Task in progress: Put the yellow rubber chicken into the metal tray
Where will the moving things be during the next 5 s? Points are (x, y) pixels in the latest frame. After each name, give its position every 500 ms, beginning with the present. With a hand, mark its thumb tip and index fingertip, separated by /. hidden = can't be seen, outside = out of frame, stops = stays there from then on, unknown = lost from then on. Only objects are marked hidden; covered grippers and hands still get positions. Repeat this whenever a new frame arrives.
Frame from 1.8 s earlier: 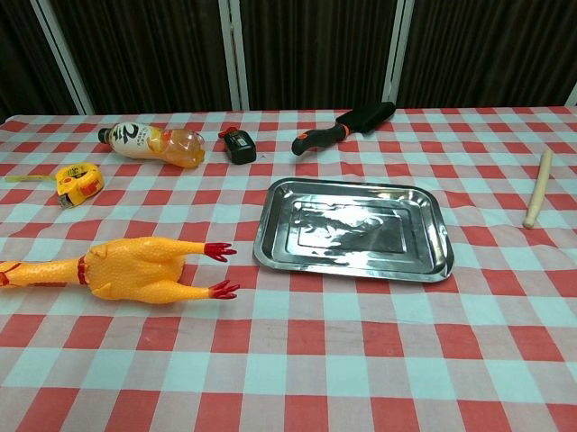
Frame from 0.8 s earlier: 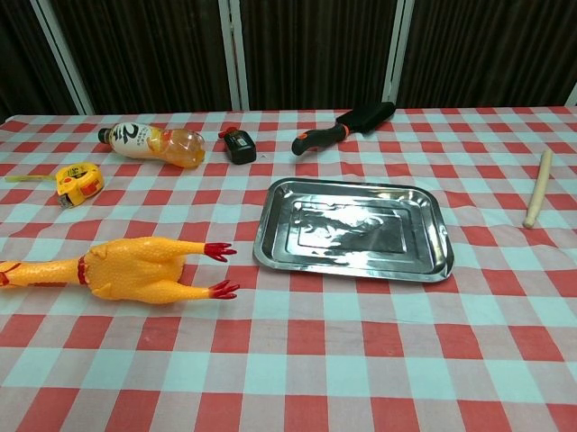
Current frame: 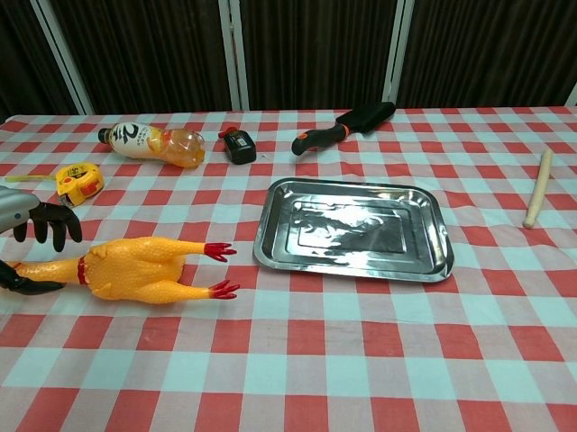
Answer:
yellow rubber chicken: (110, 270) (112, 266) (122, 264) (128, 249) (129, 193) (174, 134) (264, 128) (341, 120) (389, 112) (411, 127) (422, 135)
left robot hand: (65, 285)/(78, 240) (87, 283)/(96, 248) (99, 282)/(110, 245) (102, 265)/(112, 227) (97, 204)/(107, 156) (138, 140)/(151, 78) (227, 127)/(249, 63) (302, 118)/(325, 55) (350, 112)/(371, 58) (373, 123)/(395, 67) (383, 131)/(407, 76)
right robot hand: outside outside outside outside outside outside (570, 138)/(514, 64) (549, 174)/(464, 82) (502, 180)/(453, 88) (478, 185)/(454, 92) (464, 182)/(449, 95)

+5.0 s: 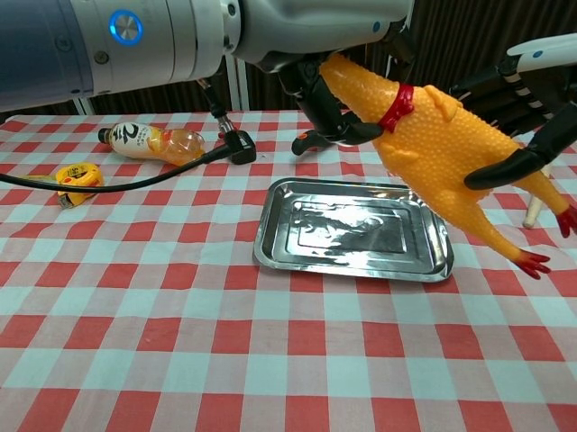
yellow rubber chicken: (422, 135) (422, 132) (430, 134) (440, 136) (441, 136) (444, 133) (448, 136) (445, 135) (442, 140) (435, 145) (406, 158)
left robot hand: (383, 131)/(407, 76) (382, 128)/(409, 72) (383, 126)/(409, 73) (382, 123)/(406, 72) (379, 117)/(402, 71) (383, 111)/(406, 64) (386, 115)/(410, 68) (382, 120)/(405, 71) (376, 131)/(397, 80) (366, 136)/(383, 87) (338, 151)/(350, 106)
right robot hand: (464, 182)/(449, 95) (457, 176)/(450, 95) (464, 173)/(461, 93) (483, 175)/(469, 95) (499, 180)/(458, 99) (510, 202)/(472, 100) (496, 192)/(468, 98) (479, 181)/(466, 95) (485, 185)/(461, 95) (526, 190)/(458, 96) (563, 112)/(520, 79)

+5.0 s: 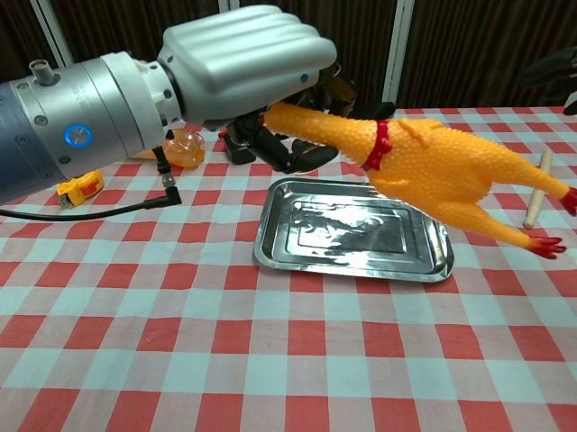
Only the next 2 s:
yellow rubber chicken: (406, 158) (373, 175) (369, 199) (362, 223) (357, 231)
left robot hand: (338, 151)/(350, 106) (319, 175)/(321, 143) (320, 205)/(318, 174) (299, 221)/(312, 153) (164, 185)/(178, 91)

